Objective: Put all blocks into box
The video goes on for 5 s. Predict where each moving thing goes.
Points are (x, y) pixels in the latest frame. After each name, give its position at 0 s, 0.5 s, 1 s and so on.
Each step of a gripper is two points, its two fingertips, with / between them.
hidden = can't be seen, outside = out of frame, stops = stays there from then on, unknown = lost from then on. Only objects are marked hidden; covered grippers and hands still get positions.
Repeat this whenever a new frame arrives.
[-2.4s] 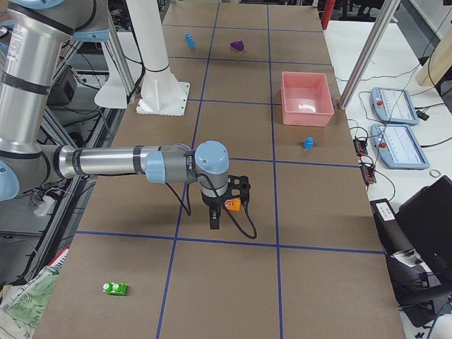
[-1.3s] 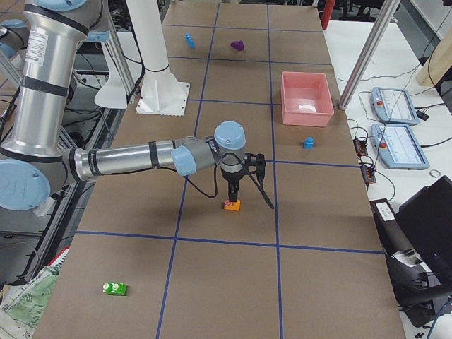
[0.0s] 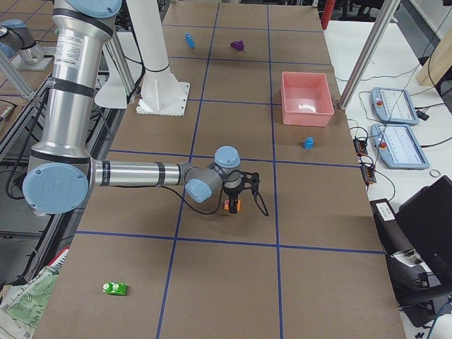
orange block: (232, 205) (232, 205) (244, 182) (268, 147) (293, 112) (305, 96) (298, 104) stops
robot's left gripper: outside outside outside outside outside outside outside outside (251, 11)/(245, 15) (246, 27)/(239, 33) (242, 36)/(234, 42)
robot's right gripper: (237, 193)/(235, 211) (235, 201)/(234, 209) (247, 177)/(247, 184) (279, 131)/(279, 138) (305, 100)/(304, 105) (308, 88)/(307, 93) (306, 87)/(304, 97) (312, 85)/(312, 97) (312, 107)/(316, 121) (308, 123)/(312, 138) (306, 127)/(310, 142)

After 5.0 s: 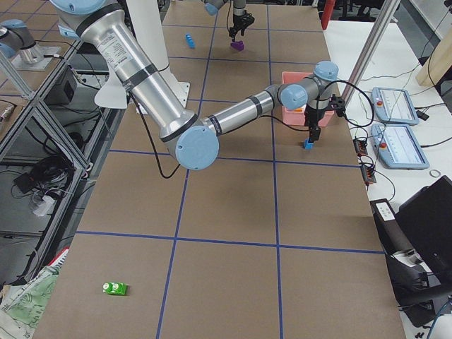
purple block: (237, 45) (238, 45) (238, 44) (246, 44) (263, 45) (276, 62) (289, 80) (297, 90) stops
small blue block: (308, 143) (308, 143) (308, 143) (308, 143) (308, 143) (308, 143) (308, 143) (308, 143) (308, 143) (310, 140) (321, 119)
robot's left gripper: (242, 36)/(234, 42) (243, 41)/(236, 46) (241, 43)/(238, 45) (247, 40)/(245, 43) (268, 41)/(267, 44) (294, 55)/(295, 58) (303, 63)/(306, 66) (300, 51)/(303, 58) (291, 43)/(293, 49) stops
robot's right gripper: (306, 127)/(310, 142) (306, 128)/(310, 143) (306, 129)/(310, 144) (305, 127)/(309, 143) (306, 131)/(311, 145) (307, 135)/(313, 149) (304, 135)/(310, 149) (302, 138)/(309, 152) (305, 136)/(310, 149) (304, 141)/(307, 151) (318, 136)/(319, 142)

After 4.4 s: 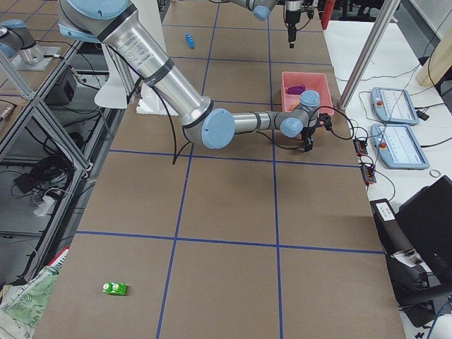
small blue block: (308, 143) (320, 122) (331, 102) (314, 85) (303, 88) (293, 94) (288, 97) stops
robot's left gripper: (290, 42)/(291, 48) (289, 43)/(290, 49) (277, 38)/(277, 44) (261, 30)/(259, 36) (259, 30)/(257, 35) (257, 29)/(255, 34) (245, 23)/(242, 29) (231, 24)/(225, 30) (216, 29)/(207, 34) (205, 34)/(195, 38) (198, 35)/(187, 38)
robot's right gripper: (304, 140)/(307, 151) (315, 139)/(317, 145) (327, 103)/(327, 109) (314, 84)/(313, 89) (295, 79)/(295, 83) (295, 73)/(293, 83) (300, 67)/(300, 78) (289, 87)/(291, 100) (268, 106)/(272, 120) (244, 124)/(248, 139) (239, 128)/(243, 144)

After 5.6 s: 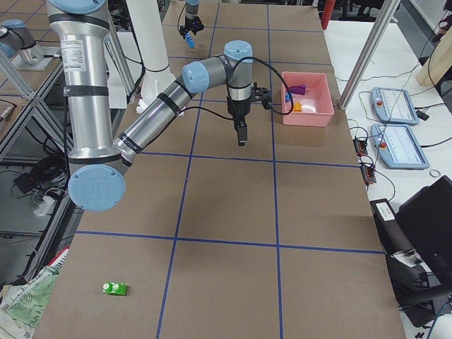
long blue block: (190, 41) (190, 41) (192, 41) (198, 40) (204, 39) (222, 39) (247, 42) (272, 54) (288, 64) (302, 74) (299, 83)
robot's left gripper: (194, 35)/(184, 39) (194, 36)/(184, 40) (192, 38)/(185, 41) (192, 39)/(188, 40) (200, 38)/(197, 39) (220, 40)/(219, 41) (245, 43)/(245, 45) (271, 55)/(272, 58) (291, 68)/(293, 71) (298, 75)/(301, 78) (296, 69)/(301, 77)
robot's right gripper: (237, 130)/(242, 145) (236, 129)/(240, 145) (236, 129)/(240, 145) (236, 129)/(240, 145) (236, 131)/(241, 147) (238, 135)/(243, 151) (233, 150)/(239, 168) (218, 166)/(223, 186) (205, 181)/(210, 202) (191, 206)/(193, 229) (168, 223)/(167, 248)

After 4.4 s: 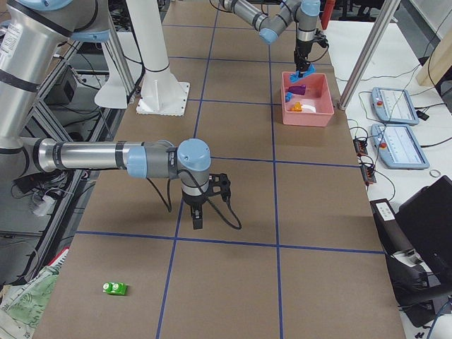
long blue block: (302, 73) (299, 82) (296, 91) (293, 99) (293, 99) (293, 99) (293, 99) (293, 99) (293, 99) hidden hidden
green block: (115, 288) (115, 288) (115, 288) (116, 288) (125, 290) (133, 291) (155, 282) (210, 249) (266, 215) (294, 170) (306, 128)
robot's left gripper: (298, 74)/(300, 77) (297, 71)/(302, 79) (287, 57)/(287, 67) (275, 42)/(271, 50) (272, 37)/(267, 46) (271, 36)/(267, 45) (269, 35)/(265, 44) (270, 19)/(266, 28) (271, 0)/(266, 9) outside outside
robot's right gripper: (194, 203)/(197, 226) (172, 220)/(171, 245) (143, 243)/(140, 269) (120, 266)/(115, 293) (112, 276)/(107, 303) (119, 285)/(117, 295) (151, 285)/(151, 295) (214, 267)/(216, 277) (270, 217)/(272, 226) (297, 164)/(299, 172) (303, 122)/(305, 129)

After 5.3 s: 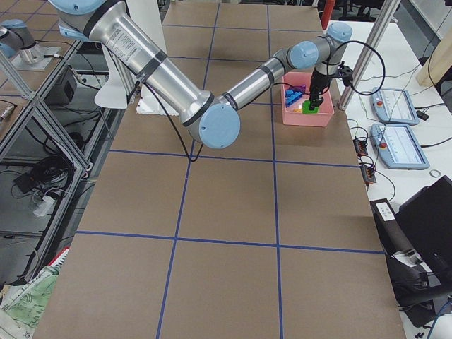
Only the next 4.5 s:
green block: (310, 107) (316, 97) (309, 98) (305, 100) (303, 101) stops
robot's right gripper: (310, 104)/(311, 109) (317, 94)/(318, 99) (308, 90)/(309, 95) (305, 85)/(309, 96) (314, 84)/(317, 96) (312, 105)/(318, 119) (294, 156)/(301, 175) (259, 200)/(266, 223) (237, 209)/(240, 234) (237, 208)/(239, 233)

